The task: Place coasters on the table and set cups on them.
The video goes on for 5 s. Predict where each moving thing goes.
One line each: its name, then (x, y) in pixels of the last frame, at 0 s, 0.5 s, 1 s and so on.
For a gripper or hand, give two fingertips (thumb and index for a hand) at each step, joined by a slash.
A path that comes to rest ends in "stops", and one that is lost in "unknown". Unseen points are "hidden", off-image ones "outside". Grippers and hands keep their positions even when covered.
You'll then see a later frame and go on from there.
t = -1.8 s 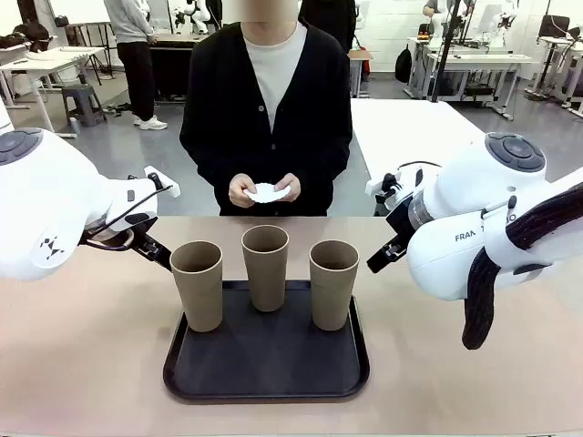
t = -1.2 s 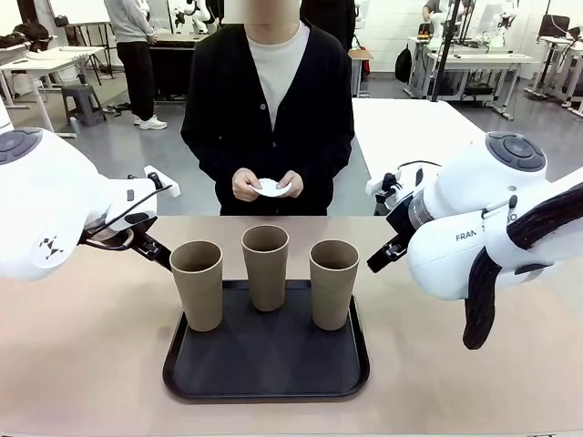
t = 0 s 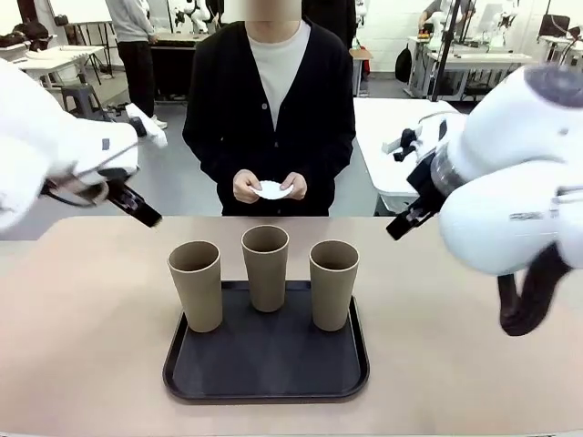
white paper coaster: (271, 189) (271, 189) (271, 188) (271, 188) (271, 186) (272, 183) (273, 188) (271, 188) (268, 189) (271, 227) (272, 249)
stack of white paper coasters: (271, 190) (272, 189) (272, 188) (272, 188) (273, 186) (275, 182) (278, 187) (278, 187) (287, 182) (292, 174) (295, 171)
hand on the left: (261, 189)/(260, 196) (261, 188)/(260, 195) (261, 187)/(261, 194) (261, 188)/(261, 194) (260, 186)/(261, 192) (260, 182)/(261, 188) (261, 185)/(259, 191) (261, 188)/(259, 193) (254, 191)/(258, 196) (256, 223)/(256, 228) (264, 227)/(261, 234)
hand on the right: (281, 188)/(285, 196) (281, 187)/(285, 195) (281, 187)/(285, 194) (281, 187)/(285, 194) (282, 184)/(284, 191) (285, 179)/(278, 188) (288, 185)/(285, 193) (288, 185)/(282, 192) (297, 180)/(289, 188) (302, 173)/(294, 181) (305, 170)/(297, 177)
robot's left gripper: (155, 220)/(123, 193) (94, 249)/(60, 221) (98, 249)/(63, 223) (78, 208)/(50, 229) (14, 187)/outside outside outside stops
robot's right gripper: (431, 209)/(396, 233) (479, 207)/(439, 241) (478, 211)/(437, 241) (490, 217)/(456, 198) (566, 209)/(544, 167) outside outside stops

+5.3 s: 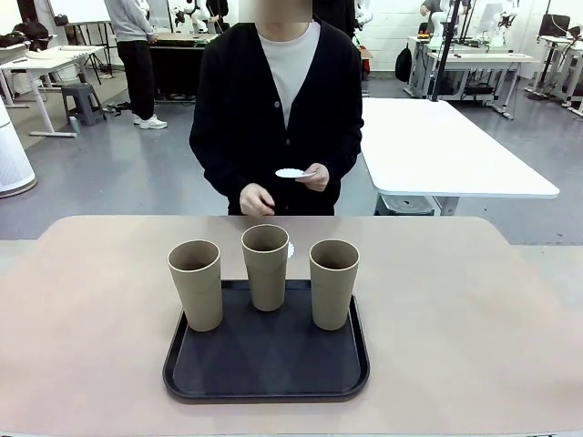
stack of white paper coasters: (294, 173) (281, 181) (260, 184) (261, 184) (267, 184) (273, 183) (275, 182) (276, 181) stops
hand on the left: (273, 204)/(272, 213) (263, 176)/(268, 191) (251, 181)/(251, 190) (253, 182)/(252, 189) (259, 181)/(258, 189) (265, 181)/(264, 189) (266, 180)/(265, 188) (268, 179)/(266, 187) stops
hand on the right: (304, 172)/(296, 179) (291, 178)/(283, 185) (269, 181)/(264, 189) (270, 181)/(266, 189) (276, 181)/(272, 188) (283, 179)/(278, 188) (284, 178)/(280, 187) (285, 177)/(282, 186) (285, 176)/(284, 185) (282, 174)/(283, 183) (281, 172)/(283, 182)
robot's left gripper: outside (3, 223)/outside (64, 220)/(64, 214) (110, 224)/(108, 212) (104, 223)/(102, 212) (100, 228)/(112, 216) (93, 233)/(120, 222) (91, 251)/(124, 239) (104, 259)/(136, 244) (120, 268)/(143, 245) (118, 275)/(141, 249)

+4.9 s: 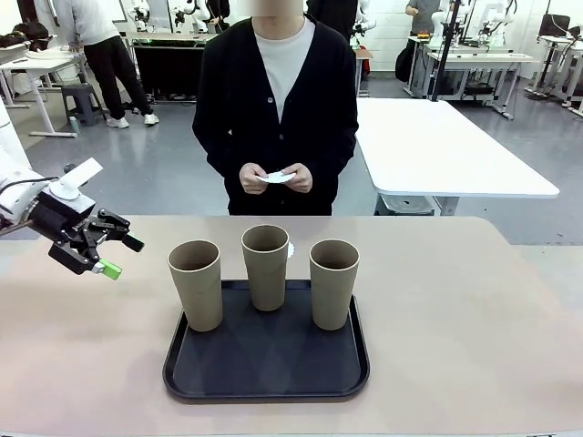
robot's left gripper: (118, 275)/(141, 249) (120, 276)/(142, 250) (134, 258)/(150, 226) (130, 284)/(150, 250) (140, 295)/(156, 262) (161, 304)/(176, 271) (171, 306)/(186, 273) (180, 305)/(194, 273) (190, 295)/(208, 262) (194, 307)/(212, 274) (194, 314)/(213, 281)

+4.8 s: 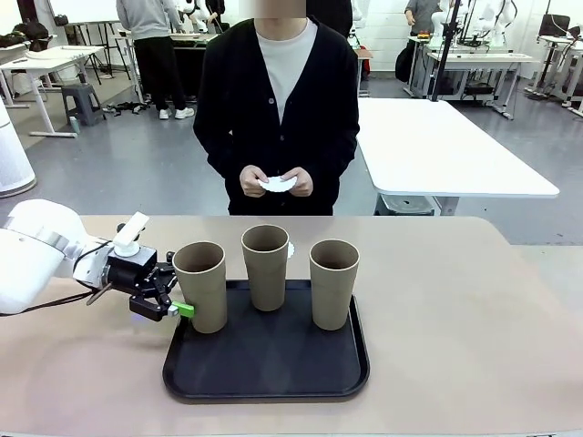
tall tan cup: (202, 286) (204, 287) (208, 285) (205, 283) (201, 210) (208, 188) (218, 189) (227, 190) (243, 200) (261, 214) (264, 214)
robot's left gripper: (193, 313)/(212, 280) (198, 315)/(216, 282) (215, 299)/(224, 284) (207, 303)/(223, 274) (206, 233)/(217, 208) (215, 201)/(221, 180) (215, 201)/(221, 181) (223, 190)/(229, 173) (249, 216)/(256, 197) (268, 227)/(273, 207) (268, 227)/(273, 207)

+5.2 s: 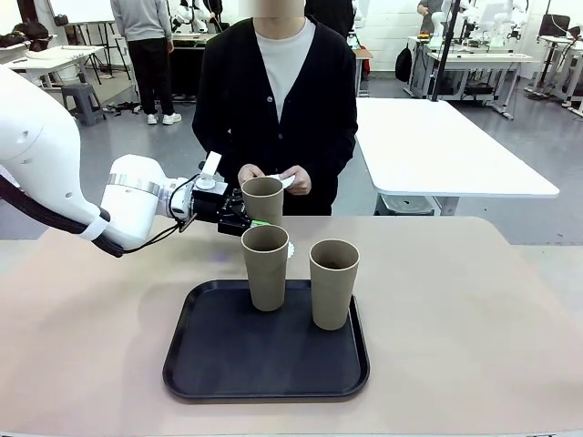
robot's left gripper: (268, 227)/(273, 207) (270, 233)/(275, 213) (276, 231)/(280, 211) (275, 233)/(280, 214) (276, 232)/(280, 212) (274, 237)/(279, 216) (274, 238)/(279, 217) (273, 239)/(278, 218) (268, 236)/(273, 216) (262, 235)/(267, 215) (233, 225)/(240, 205)

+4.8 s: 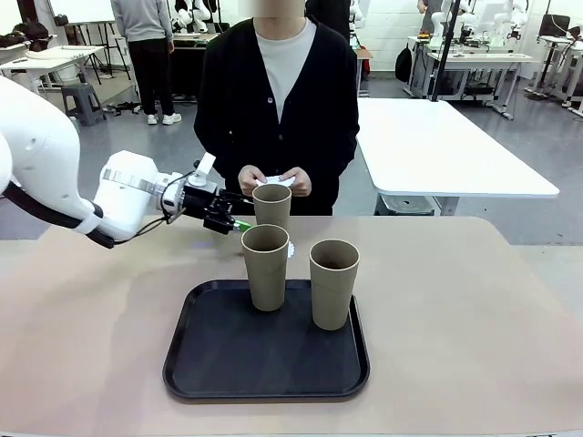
robot's left gripper: (250, 228)/(256, 209) (204, 215)/(216, 194) (173, 208)/(194, 187) (170, 206)/(188, 185) (169, 206)/(186, 184) (133, 190)/(121, 165) (123, 192)/(91, 188) (86, 162)/(71, 181) outside outside outside

